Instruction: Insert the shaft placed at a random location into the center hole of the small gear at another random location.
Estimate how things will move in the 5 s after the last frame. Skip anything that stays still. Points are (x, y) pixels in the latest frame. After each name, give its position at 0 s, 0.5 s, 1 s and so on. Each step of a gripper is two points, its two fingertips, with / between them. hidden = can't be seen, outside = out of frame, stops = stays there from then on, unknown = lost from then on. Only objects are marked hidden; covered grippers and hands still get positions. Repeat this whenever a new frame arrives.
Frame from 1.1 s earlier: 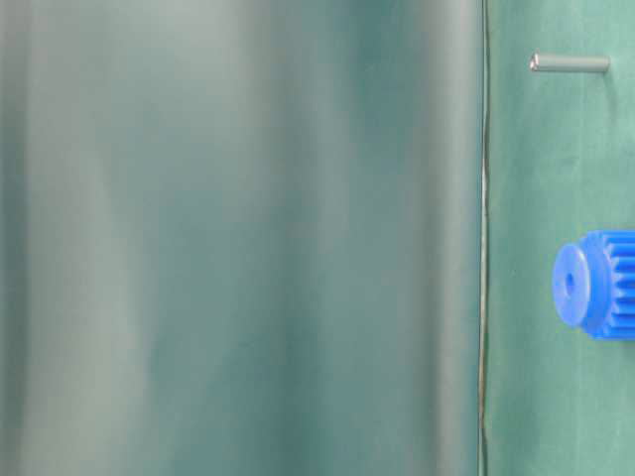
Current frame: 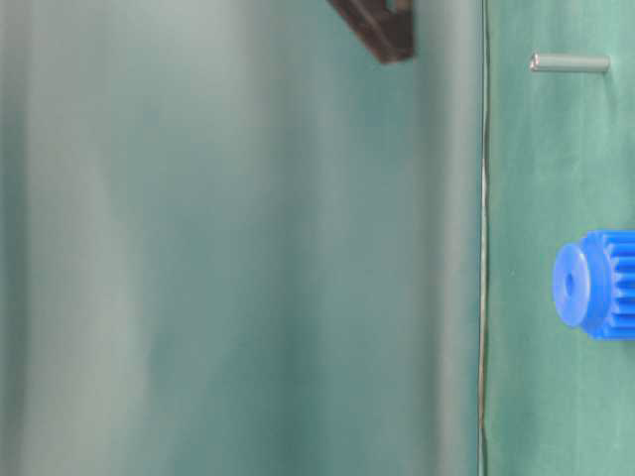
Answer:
silver metal shaft: (570, 63) (570, 63) (570, 63) (534, 66) (499, 68) (478, 85) (488, 189) (486, 284) (504, 286) (532, 287) (524, 288)
black robot gripper: (406, 59)/(388, 60) (510, 84)/(486, 77) (541, 80)/(531, 77) (507, 82)/(499, 79) (473, 84)/(465, 81) (451, 100)/(445, 97) (459, 206)/(452, 202) (455, 300)/(449, 297) (473, 303)/(466, 300) (501, 308)/(494, 303) (493, 308)/(486, 304)

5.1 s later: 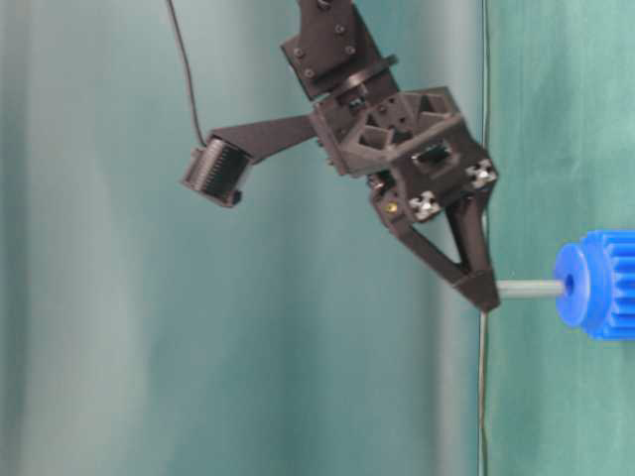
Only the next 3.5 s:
silver metal shaft: (523, 289) (513, 290) (532, 288) (567, 284) (589, 283) hidden hidden (596, 283)
black robot gripper: (491, 308)/(484, 304) (482, 310)/(475, 305) (501, 308)/(494, 303) (537, 303)/(530, 299) (559, 303)/(551, 299) (569, 306)/(552, 297) (518, 309)/(498, 295) (449, 310)/(432, 297)

